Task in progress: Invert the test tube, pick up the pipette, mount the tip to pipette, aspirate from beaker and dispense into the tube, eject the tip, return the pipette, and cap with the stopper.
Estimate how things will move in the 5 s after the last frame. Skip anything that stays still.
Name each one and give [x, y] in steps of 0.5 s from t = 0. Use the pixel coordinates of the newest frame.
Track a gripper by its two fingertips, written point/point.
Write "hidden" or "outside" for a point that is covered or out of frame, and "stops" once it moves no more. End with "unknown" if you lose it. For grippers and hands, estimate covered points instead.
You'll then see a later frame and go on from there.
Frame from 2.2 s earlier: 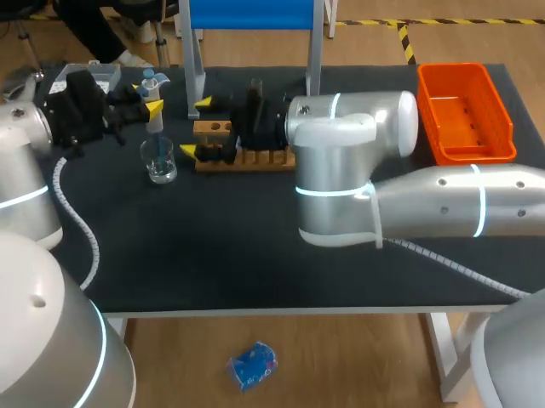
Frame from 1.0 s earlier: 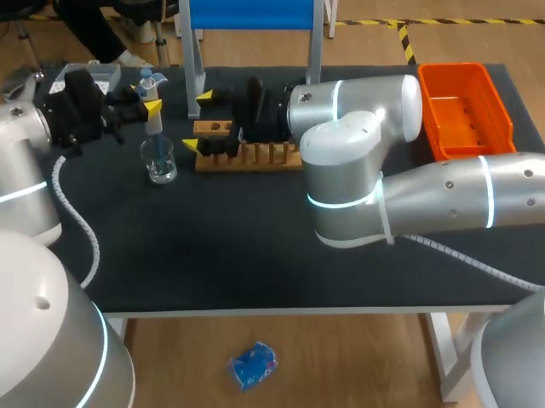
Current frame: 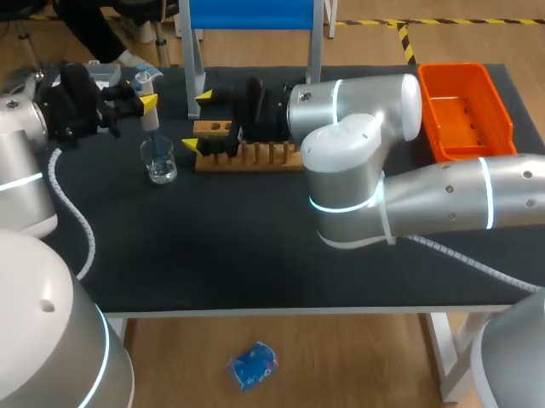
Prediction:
robot's right gripper: [182, 141]/[193, 104] [182, 141]/[193, 104] [176, 123]/[186, 83] [169, 73]/[176, 31] [162, 65]/[164, 27] [152, 63]/[151, 36] [151, 56]/[151, 55] [138, 53]/[138, 53] [131, 59]/[131, 59] [134, 64]/[134, 64] [134, 68]/[134, 68]

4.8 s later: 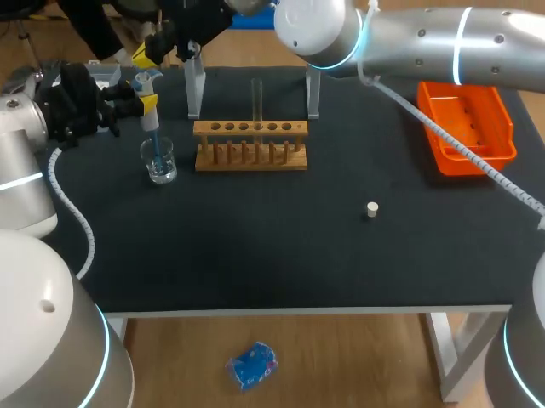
robot's right gripper: [134, 66]/[134, 66] [135, 72]/[135, 72] [137, 78]/[137, 78] [135, 73]/[135, 73] [131, 56]/[131, 56] [150, 44]/[150, 36] [197, 60]/[200, 24] [215, 71]/[219, 32] [241, 58]/[244, 19] [303, 72]/[301, 35] [316, 91]/[311, 55]

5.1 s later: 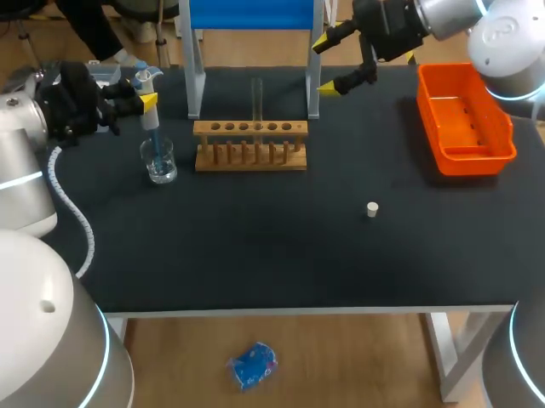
white and blue pipette: [150, 111] [150, 111] [150, 111] [150, 111] [152, 107] [153, 100] [150, 91] [147, 78] [147, 72] [149, 71] [170, 52]
robot's left gripper: [149, 86]/[155, 94] [149, 86]/[155, 94] [149, 86]/[155, 94] [149, 86]/[155, 94] [152, 81]/[158, 89] [155, 74]/[161, 82] [151, 62]/[157, 71] [148, 45]/[155, 55] [149, 41]/[156, 50] [151, 39]/[158, 48] [174, 19]/[181, 28]
robot's right gripper: [316, 91]/[311, 55] [305, 88]/[301, 52] [300, 90]/[296, 56] [297, 98]/[292, 66] stops

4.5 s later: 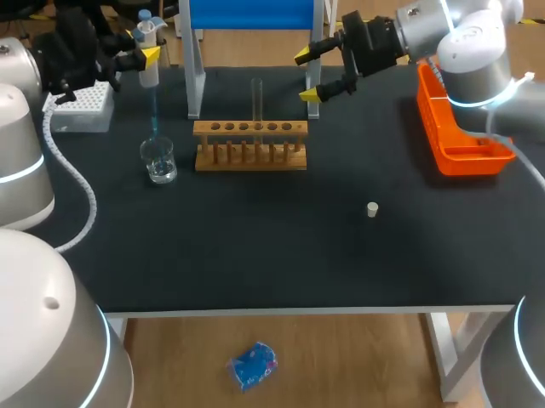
white and blue pipette: [149, 71] [170, 52] [192, 33] [192, 31] [197, 18] [209, 9] [217, 4] [217, 4] [219, 6] [232, 5] [241, 3]
robot's left gripper: [151, 39]/[158, 48] [174, 19]/[181, 28] outside/[201, 5] outside/[202, 4] outside outside outside outside outside outside outside

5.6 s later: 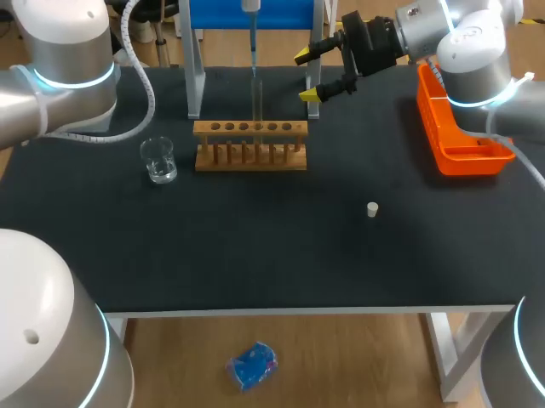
white and blue pipette: [250, 2] [254, 7] [251, 12] [254, 12] [257, 11] [258, 12] [256, 15] [258, 19] [257, 25] stops

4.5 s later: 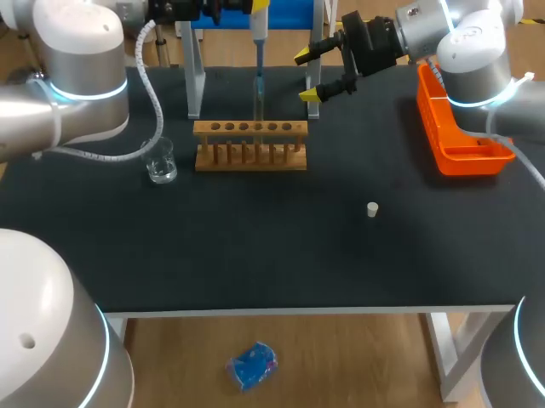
robot's left gripper: outside outside outside outside/[269, 2] outside/[269, 0] outside/[269, 4] stops

